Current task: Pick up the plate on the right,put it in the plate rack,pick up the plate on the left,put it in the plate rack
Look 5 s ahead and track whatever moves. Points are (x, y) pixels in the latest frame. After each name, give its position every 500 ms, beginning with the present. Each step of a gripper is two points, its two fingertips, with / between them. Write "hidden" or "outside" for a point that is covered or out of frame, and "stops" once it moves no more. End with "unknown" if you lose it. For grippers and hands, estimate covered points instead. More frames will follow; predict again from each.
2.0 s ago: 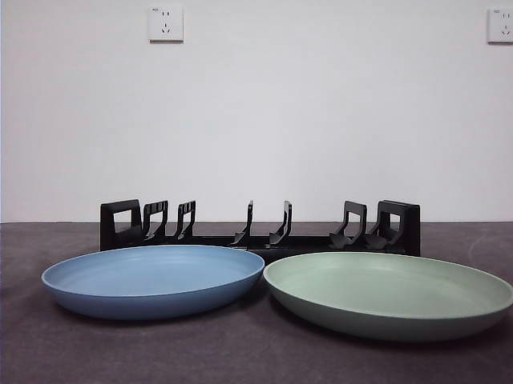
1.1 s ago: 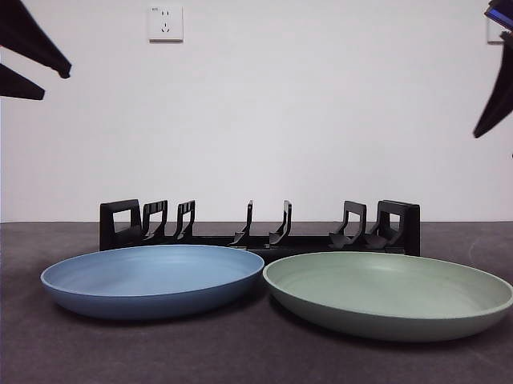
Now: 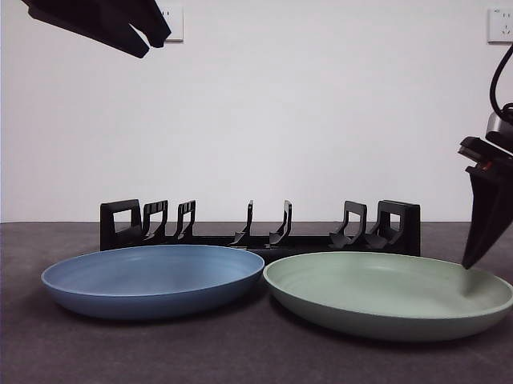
green plate: (389, 295) (389, 295) (393, 288) (389, 216) (374, 176) (362, 162) (352, 164) (303, 169) (258, 125) (220, 87) (180, 101)
left gripper: (161, 45)/(143, 56) (164, 45)/(146, 56) (177, 40)/(162, 49) (241, 71)/(231, 81) (283, 144)/(275, 173) (298, 144)/(292, 173) (302, 156)/(294, 175) (287, 161)/(279, 179) (283, 107)/(275, 117) (240, 40)/(236, 49) (190, 44)/(188, 50)
right gripper: (466, 267)/(511, 286) (473, 297)/(503, 299) (483, 284)/(494, 291) (479, 213)/(492, 220) (467, 173)/(485, 182) (458, 163)/(476, 176) (450, 157)/(472, 171) (416, 125)/(440, 150) (403, 18)/(437, 31) outside outside

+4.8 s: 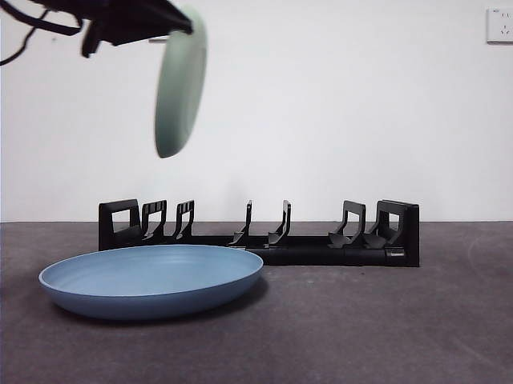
green plate: (181, 82) (179, 123) (174, 155) (173, 175) (173, 180) stops
blue plate: (152, 281) (152, 281) (152, 281) (152, 281) (152, 281) (152, 281) (152, 281) (156, 273) (164, 271) (203, 174) (211, 154)
left gripper: (192, 26)/(190, 33) (188, 65)/(185, 71) (184, 97)/(181, 102) (183, 111)/(170, 125) (188, 68)/(169, 92) outside (88, 5)/(82, 7) (86, 8)/(79, 11) (99, 15)/(91, 20) (172, 140)/(132, 176) (185, 140)/(163, 169)
right gripper: outside outside outside outside (442, 33)/(511, 84) (330, 87)/(388, 142) (258, 208)/(299, 245) (257, 265)/(280, 280) (274, 285)/(283, 286) (315, 192)/(326, 196) (328, 158)/(339, 170)

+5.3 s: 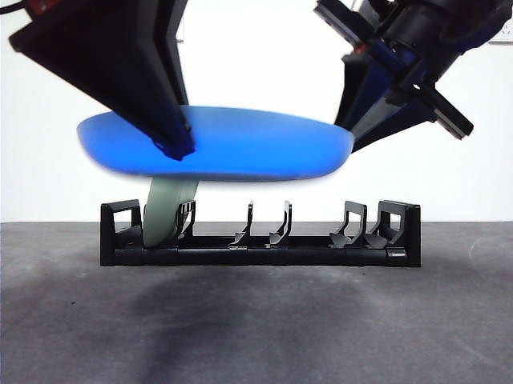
blue plate: (216, 143) (295, 104) (291, 75) (278, 96) (278, 124) (272, 159) (269, 177) (278, 185) (283, 185) stops
left gripper: (191, 134)/(184, 157) (322, 77)/(310, 91) (313, 11)/(309, 20) (289, 37)/(285, 41) (291, 63)/(285, 66) (288, 100)/(283, 102) (289, 120)/(281, 122) (302, 118)/(279, 133) (325, 39)/(295, 60) outside outside

